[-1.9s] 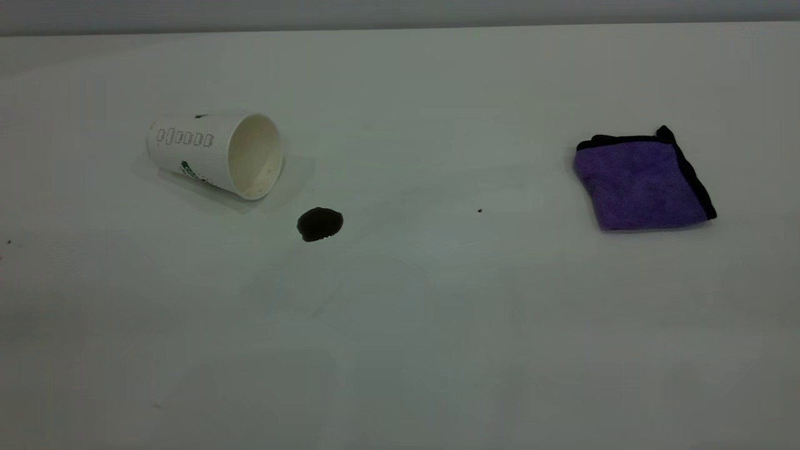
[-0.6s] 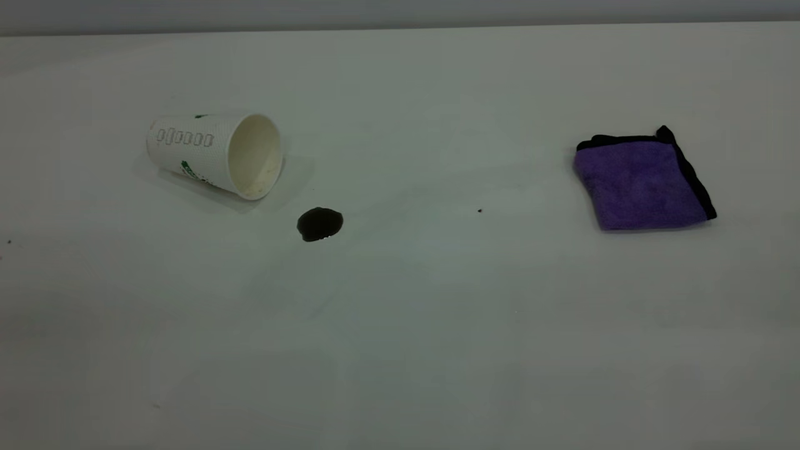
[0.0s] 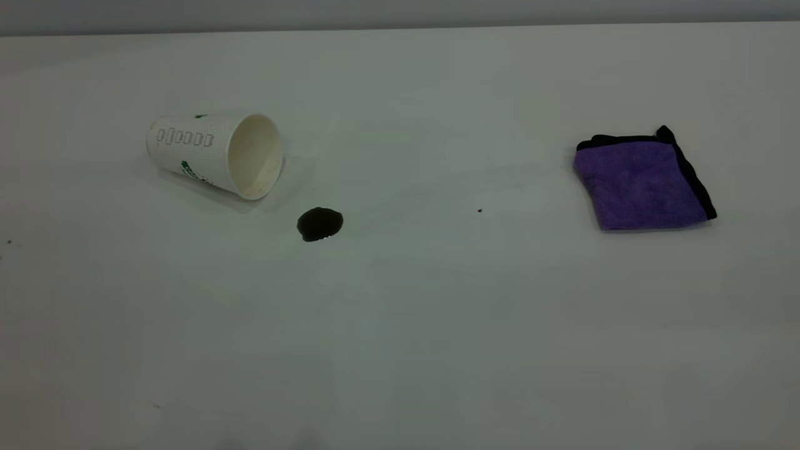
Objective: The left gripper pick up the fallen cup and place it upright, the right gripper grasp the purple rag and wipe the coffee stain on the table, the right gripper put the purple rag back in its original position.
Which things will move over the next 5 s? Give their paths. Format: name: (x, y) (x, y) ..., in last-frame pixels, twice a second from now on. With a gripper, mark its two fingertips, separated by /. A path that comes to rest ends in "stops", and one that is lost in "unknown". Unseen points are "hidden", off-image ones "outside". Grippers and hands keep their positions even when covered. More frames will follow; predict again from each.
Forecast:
white paper coffee cup: (215, 154) (215, 154) (215, 154) (215, 154) (215, 154) (215, 154) (208, 150) (200, 146) (171, 88) (186, 94) (221, 130)
robot's left gripper: outside outside (86, 76)/(153, 85) (260, 96)/(311, 108) (216, 65)/(265, 96) (215, 111)/(259, 143) (210, 108)/(252, 141) (193, 114)/(202, 123) (150, 51)/(150, 51) (151, 71)/(151, 71) (197, 113)/(197, 113)

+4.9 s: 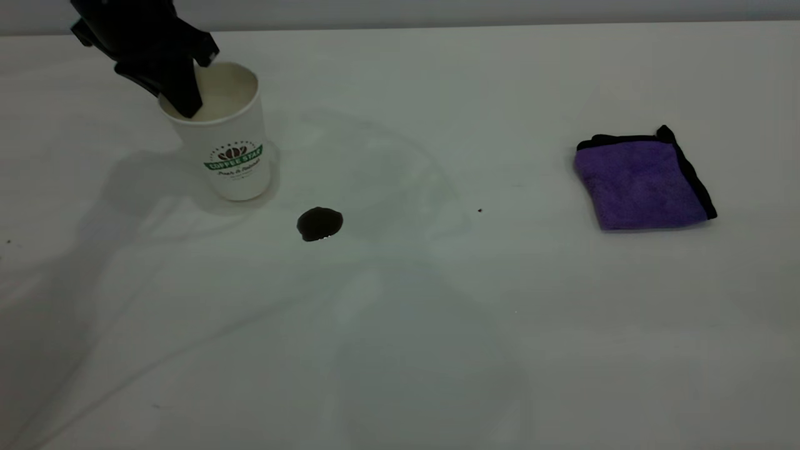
robot's left gripper: (195, 109)/(195, 109) (202, 123)/(202, 124) (204, 117)/(205, 117) (197, 112)/(200, 112) (185, 108)/(214, 113) (169, 60)/(204, 65) outside outside outside outside outside

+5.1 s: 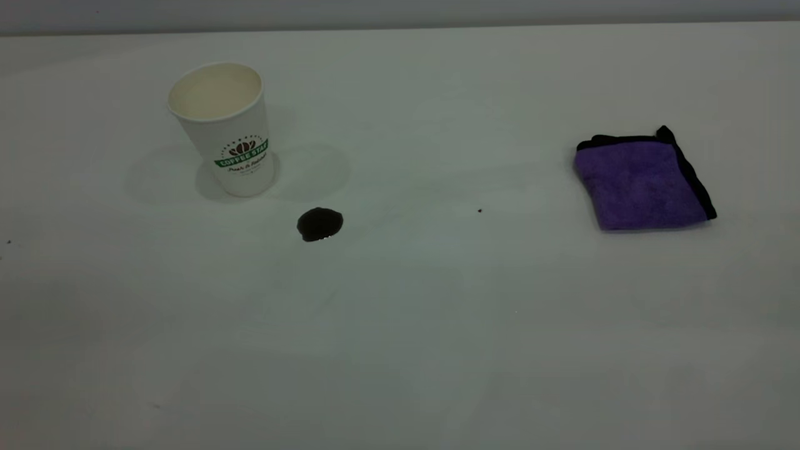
purple rag with black trim: (644, 181) (644, 181) (644, 181) (644, 181) (644, 181) (644, 181) (643, 182) (611, 184) (460, 193) (357, 217) (339, 220)
robot's right gripper: outside outside outside outside (654, 120)/(707, 110) (646, 125)/(695, 109) (626, 172)/(672, 157) (626, 184)/(637, 180) (449, 183)/(453, 182) (350, 208)/(354, 206) (339, 209)/(343, 207)

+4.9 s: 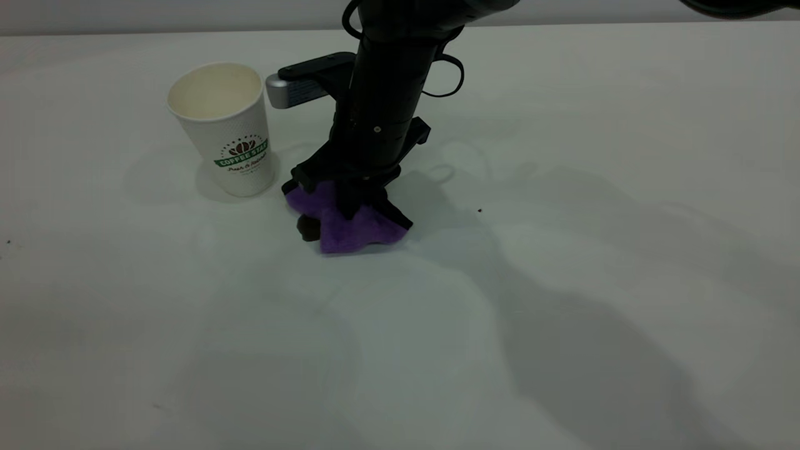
purple rag with black trim: (348, 212) (293, 262) (269, 289) (258, 297) (247, 306) (235, 315) (317, 253) (402, 189) (506, 169) (589, 168) (601, 174)
robot's right gripper: (344, 206)/(348, 204) (292, 251)/(297, 248) (267, 285)/(271, 281) (374, 197)/(378, 195) (307, 228)/(312, 226) (233, 301)/(238, 297) (304, 238)/(309, 235) (388, 183)/(393, 181) (528, 164)/(534, 162) (590, 167)/(602, 164) (582, 178)/(628, 163)

